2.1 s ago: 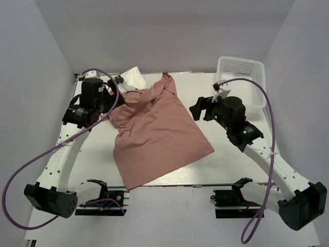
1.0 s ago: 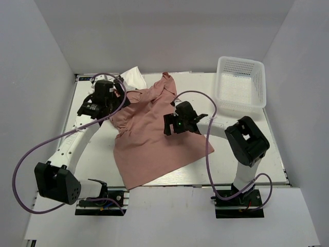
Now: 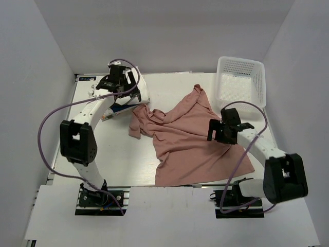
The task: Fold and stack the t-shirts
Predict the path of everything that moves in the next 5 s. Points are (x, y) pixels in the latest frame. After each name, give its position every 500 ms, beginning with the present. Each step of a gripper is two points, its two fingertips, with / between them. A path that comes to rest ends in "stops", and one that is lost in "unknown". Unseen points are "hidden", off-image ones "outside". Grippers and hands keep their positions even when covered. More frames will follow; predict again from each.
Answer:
dusty pink t-shirt: (191, 142) (191, 142) (191, 142) (191, 142) (191, 142) (191, 142) (191, 141) (184, 132) (178, 123) (172, 117) (174, 124)
stack of folded shirts with white printed top: (122, 94) (119, 93) (100, 82) (95, 81) stops
robot's left gripper: (120, 95)/(135, 90) (112, 99)/(125, 91) (91, 87)/(103, 80) (85, 80)/(98, 74) (107, 75)/(120, 70) (134, 111)/(148, 110) (137, 112)/(137, 112) (116, 128)/(118, 127) (109, 133)/(122, 123) (120, 153)/(132, 144) (130, 145)/(130, 145)
robot's right gripper: (208, 139)/(223, 141) (202, 133)/(217, 134) (200, 130)/(215, 130) (197, 125)/(212, 125) (204, 130)/(219, 132) (212, 141)/(228, 146) (211, 142)/(226, 146) (193, 111)/(207, 112) (186, 107)/(200, 105) (182, 155)/(196, 150) (195, 161)/(195, 161)

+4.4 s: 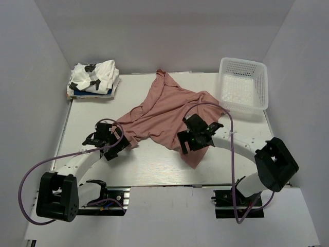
dusty pink t-shirt: (172, 116) (174, 123) (175, 130) (175, 133) (175, 133) (174, 134) (173, 134) (172, 133) (172, 134) (167, 138) (167, 138)
robot's left gripper: (118, 155)/(130, 145) (130, 145)/(130, 145) (132, 155)/(132, 155) (122, 162)/(136, 154) (147, 115)/(160, 112) (142, 114)/(157, 113) (113, 102)/(127, 101) (120, 110)/(135, 108) (118, 129)/(132, 124) (94, 143)/(106, 133) (109, 112)/(122, 103)
robot's right gripper: (183, 152)/(197, 147) (192, 161)/(192, 161) (220, 163)/(220, 163) (210, 161)/(229, 163) (197, 137)/(213, 138) (202, 138)/(217, 141) (205, 135)/(220, 139) (203, 132)/(219, 134) (201, 122)/(217, 124) (196, 114)/(211, 115) (197, 106)/(211, 107)

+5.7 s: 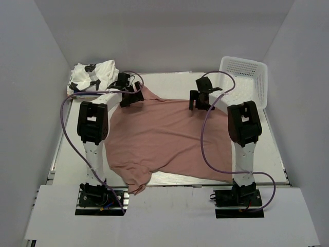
dusty pink t-shirt: (167, 138) (158, 138) (155, 138) (155, 138) (158, 138) stops
white plastic basket: (243, 84) (232, 86) (229, 86) (230, 86) (240, 85) (249, 83) stops
robot's left gripper: (128, 106)/(141, 101) (111, 107)/(124, 102) (120, 104)/(133, 100) (134, 118)/(146, 114) (135, 131)/(147, 127) (134, 130)/(147, 126) (134, 131)/(147, 127) (133, 115)/(146, 111) (129, 112)/(143, 108) (128, 103)/(142, 99) (134, 97)/(147, 94)
robot's right gripper: (192, 109)/(206, 110) (176, 115)/(190, 114) (181, 108)/(195, 108) (184, 104)/(199, 102) (191, 101)/(206, 101) (210, 101)/(225, 101) (207, 105)/(222, 105) (226, 121)/(241, 125) (231, 110)/(246, 111) (228, 113)/(243, 115) (199, 112)/(214, 111)

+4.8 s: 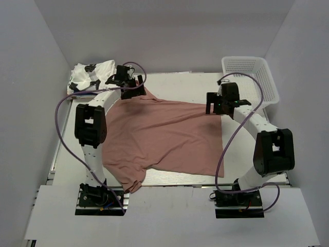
dusty pink t-shirt: (160, 137) (160, 137) (160, 137) (160, 137) (160, 137) (160, 137) (161, 133) (160, 123) (160, 123) (160, 123) (161, 119)
robot's left gripper: (132, 97)/(146, 94) (139, 95)/(148, 93) (148, 88)/(148, 88) (153, 82)/(155, 82) (141, 66)/(154, 65) (136, 93)/(149, 92) (134, 91)/(147, 89) (133, 82)/(145, 79) (128, 89)/(141, 85) (125, 115)/(139, 111) (127, 102)/(140, 98)
robot's right gripper: (207, 110)/(222, 110) (196, 116)/(210, 114) (195, 118)/(210, 116) (197, 117)/(211, 115) (193, 107)/(208, 107) (188, 111)/(201, 109) (184, 101)/(197, 100) (186, 93)/(199, 91) (186, 95)/(201, 91) (196, 124)/(211, 123) (198, 110)/(212, 109)

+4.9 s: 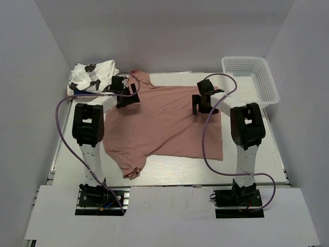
dusty pink t-shirt: (160, 121) (163, 112) (163, 112) (163, 112) (163, 112) (161, 117) stops
robot's left gripper: (126, 105)/(139, 101) (130, 103)/(143, 99) (128, 146)/(142, 140) (132, 166)/(140, 162) (137, 163)/(137, 163) (125, 166)/(127, 164) (121, 165)/(136, 156) (129, 166)/(137, 163) (131, 167)/(131, 167) (123, 173)/(123, 173) (123, 173)/(123, 173)
robot's right gripper: (197, 114)/(211, 114) (197, 105)/(211, 104) (189, 118)/(204, 117) (192, 124)/(207, 125) (194, 128)/(210, 128) (197, 130)/(212, 132) (199, 131)/(214, 133) (201, 133)/(216, 134) (202, 132)/(217, 134) (203, 132)/(219, 134) (210, 134)/(225, 138)

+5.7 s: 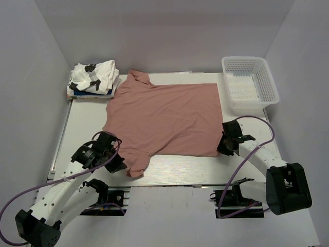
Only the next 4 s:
dusty pink t-shirt: (160, 120) (163, 117) (165, 111) (165, 105) stops
robot's left gripper: (126, 166)/(126, 166) (128, 136)/(128, 136) (127, 109)/(127, 109) (122, 99)/(122, 99) (117, 98)/(129, 89) (131, 116)/(143, 110) (135, 117)/(138, 116) (138, 103)/(138, 103) (139, 93)/(147, 92)
robot's right gripper: (219, 151)/(220, 151) (218, 134)/(218, 134) (217, 114)/(217, 114) (219, 104)/(219, 104) (207, 96)/(221, 100) (194, 113)/(208, 116) (195, 114)/(209, 117) (197, 117)/(211, 119) (199, 113)/(213, 115)

